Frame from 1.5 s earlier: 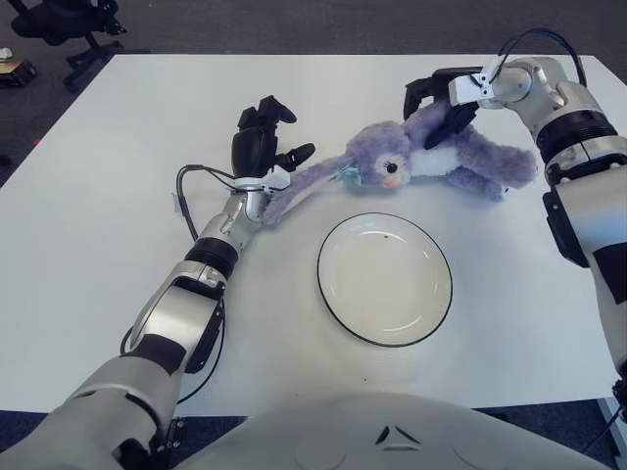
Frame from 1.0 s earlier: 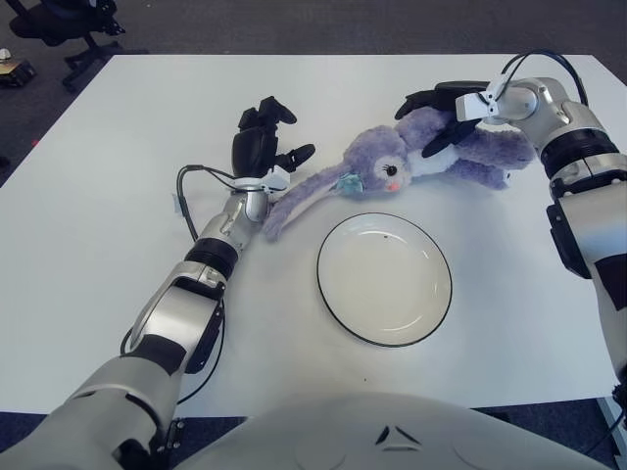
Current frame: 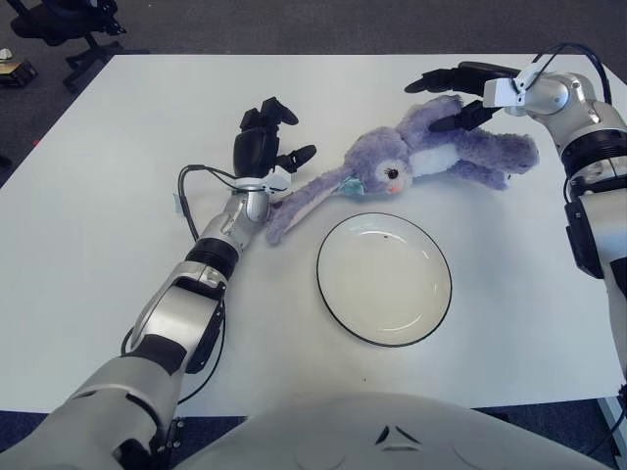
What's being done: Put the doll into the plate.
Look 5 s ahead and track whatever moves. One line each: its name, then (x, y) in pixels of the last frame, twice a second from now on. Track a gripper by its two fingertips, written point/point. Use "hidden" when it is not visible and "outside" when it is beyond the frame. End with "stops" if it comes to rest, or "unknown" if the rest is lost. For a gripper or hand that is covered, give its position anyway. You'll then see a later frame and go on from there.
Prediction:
purple plush rabbit: (416, 158) (416, 166) (416, 174) (416, 180) (416, 180) (416, 180) (415, 180) (413, 179) (415, 180) (412, 180) (409, 178)
right gripper: (429, 128)/(406, 90) (449, 107)/(429, 60) (470, 85)/(452, 30) (487, 74)/(472, 12) (495, 106)/(478, 42) (502, 137)/(485, 71) (507, 164)/(491, 97) (503, 176)/(492, 111) (498, 199)/(484, 132) (495, 207)/(481, 137) (484, 208)/(473, 136)

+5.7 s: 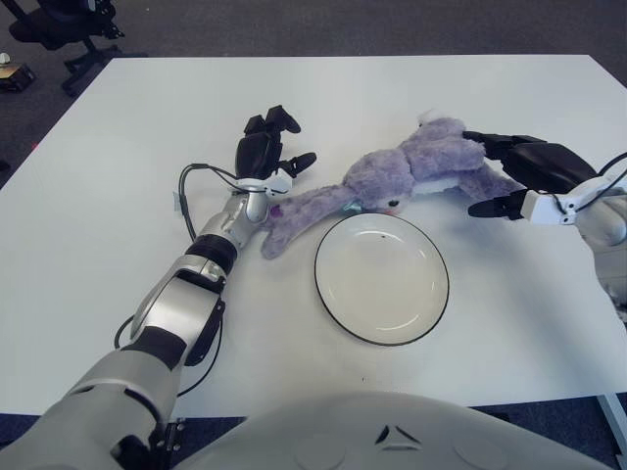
purple plush rabbit: (406, 176) (405, 175) (405, 174) (403, 173) (401, 172) (399, 171) (399, 172) (403, 174) (409, 176) (419, 171) (425, 167)
white plate with dark rim: (384, 279) (384, 279) (384, 279) (384, 279) (384, 279) (384, 279) (384, 279) (384, 280) (385, 285) (391, 287) (394, 289)
right gripper: (468, 211)/(462, 134) (460, 201)/(461, 128) (453, 190)/(458, 118) (447, 186)/(454, 115) (441, 185)/(450, 115) (437, 183)/(446, 115) (436, 182)/(445, 119) (442, 183)/(449, 125) (455, 179)/(453, 120) (471, 165)/(463, 105) (481, 159)/(469, 98)

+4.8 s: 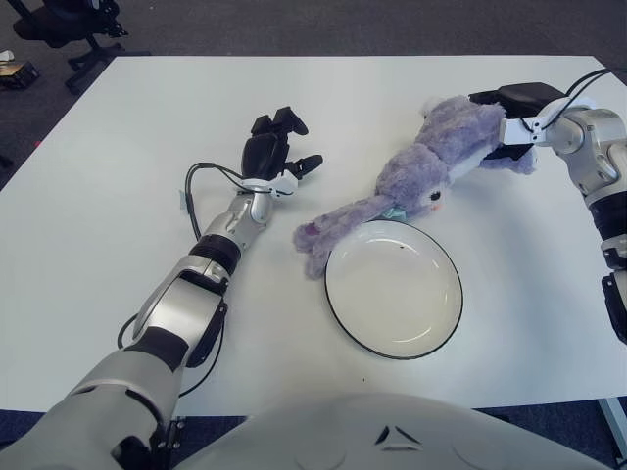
purple plush rabbit: (425, 167) (425, 166) (427, 160) (417, 157) (407, 156) (401, 155) stops
left gripper: (321, 158)/(307, 132) (322, 157)/(307, 131) (322, 157)/(307, 131) (321, 157)/(305, 131) (317, 157)/(302, 130) (316, 157)/(300, 129) (316, 157)/(301, 127) (323, 161)/(311, 123) (333, 171)/(337, 120) (343, 185)/(370, 118) (353, 200)/(404, 117)
right gripper: (481, 157)/(468, 97) (481, 162)/(469, 99) (479, 154)/(472, 90) (468, 149)/(456, 85) (459, 151)/(444, 88) (452, 153)/(438, 96) (449, 154)/(436, 101) (449, 157)/(436, 103) (448, 160)/(435, 106) (445, 163)/(433, 109) (443, 166)/(431, 113)

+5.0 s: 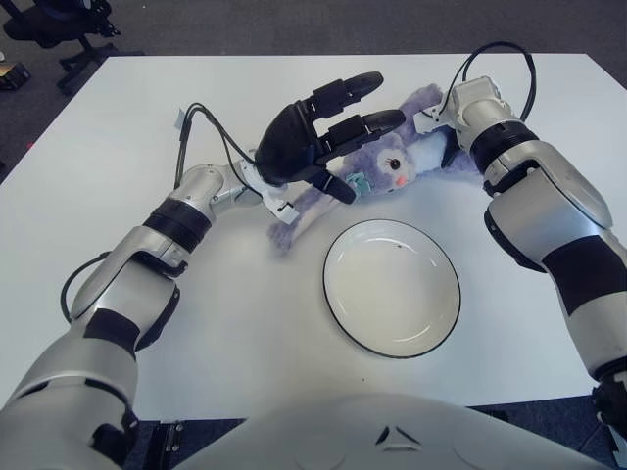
left gripper: (353, 200)/(404, 117) (348, 200)/(404, 130) (344, 201)/(404, 143) (340, 202)/(405, 156) (343, 196)/(403, 152) (347, 191)/(402, 149) (350, 187)/(401, 146) (350, 186)/(400, 145) (349, 184)/(398, 143) stops
right gripper: (443, 166)/(431, 113) (442, 168)/(431, 114) (442, 169)/(431, 116) (441, 170)/(431, 117) (441, 170)/(431, 117) (442, 170)/(431, 117) (442, 171)/(431, 117) (442, 166)/(433, 113) (441, 134)/(435, 98) (444, 105)/(442, 80) (462, 94)/(468, 52)

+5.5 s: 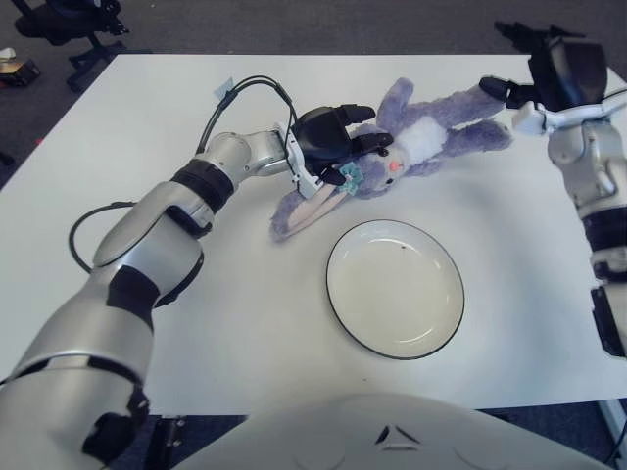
right gripper: (480, 83)/(495, 24) (470, 117)/(473, 57) (460, 152)/(451, 90) (450, 178)/(433, 116) (443, 174)/(426, 112) (436, 169)/(420, 109) (431, 164)/(416, 104) (428, 157)/(415, 97) (422, 156)/(410, 100) (417, 157)/(407, 103) (417, 157)/(407, 104)

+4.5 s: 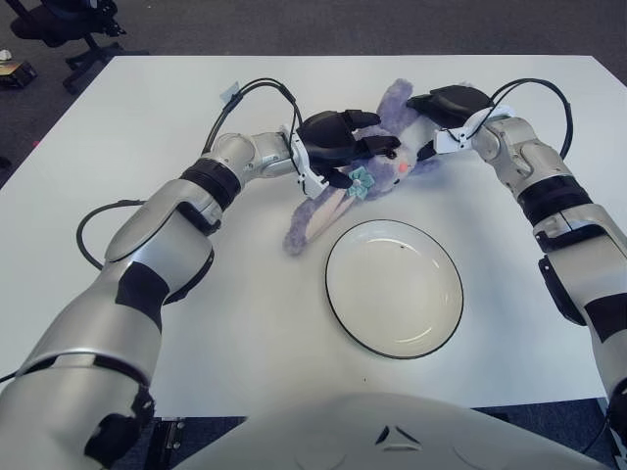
purple plush rabbit: (403, 152) (403, 153) (405, 155) (406, 155) (409, 157) (409, 158) (417, 164) (421, 168) (423, 170) stops
left gripper: (352, 184)/(401, 142) (353, 185)/(402, 143) (354, 185)/(405, 144) (355, 186)/(406, 144) (356, 187)/(408, 146) (357, 187)/(409, 147) (366, 187)/(412, 140) (369, 180)/(412, 128) (373, 174)/(414, 118) (378, 170)/(418, 111) (384, 165)/(422, 103)
right gripper: (417, 157)/(407, 103) (417, 157)/(407, 104) (416, 158)/(409, 107) (418, 158)/(410, 107) (422, 159)/(416, 108) (424, 160)/(418, 109) (434, 163)/(421, 113) (449, 159)/(433, 113) (459, 159)/(441, 115) (463, 163)/(445, 118) (467, 167)/(448, 122)

